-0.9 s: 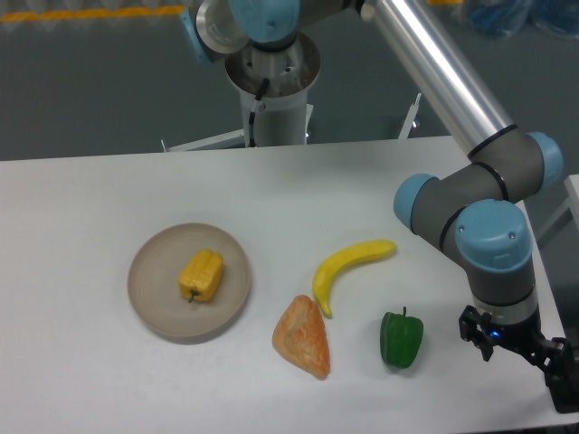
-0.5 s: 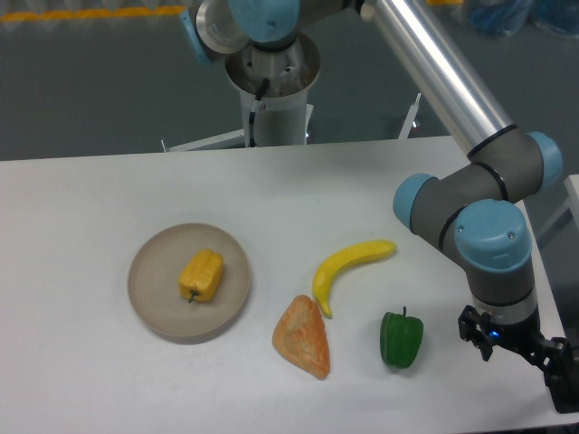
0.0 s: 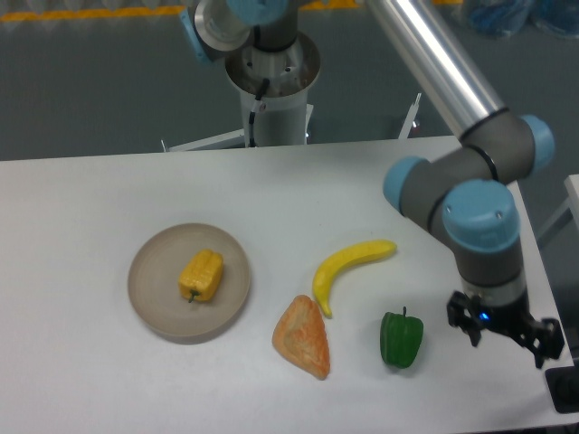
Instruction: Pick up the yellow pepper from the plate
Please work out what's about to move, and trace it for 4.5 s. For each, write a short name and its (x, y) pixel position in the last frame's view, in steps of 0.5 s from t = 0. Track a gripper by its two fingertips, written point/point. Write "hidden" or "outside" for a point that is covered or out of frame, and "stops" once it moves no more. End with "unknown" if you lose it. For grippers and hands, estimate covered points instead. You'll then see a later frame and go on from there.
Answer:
yellow bell pepper: (201, 275) (201, 275) (201, 275) (201, 275) (201, 275) (201, 275) (198, 278) (220, 280) (317, 258) (354, 249)
gripper: (551, 373)/(489, 350) (427, 277)/(369, 266) (283, 254)/(231, 244) (236, 261)/(190, 247) (224, 269)/(181, 252) (222, 272)/(180, 256) (211, 275)/(192, 267) (227, 281)/(208, 274) (348, 252)/(328, 244) (375, 248)/(353, 241)

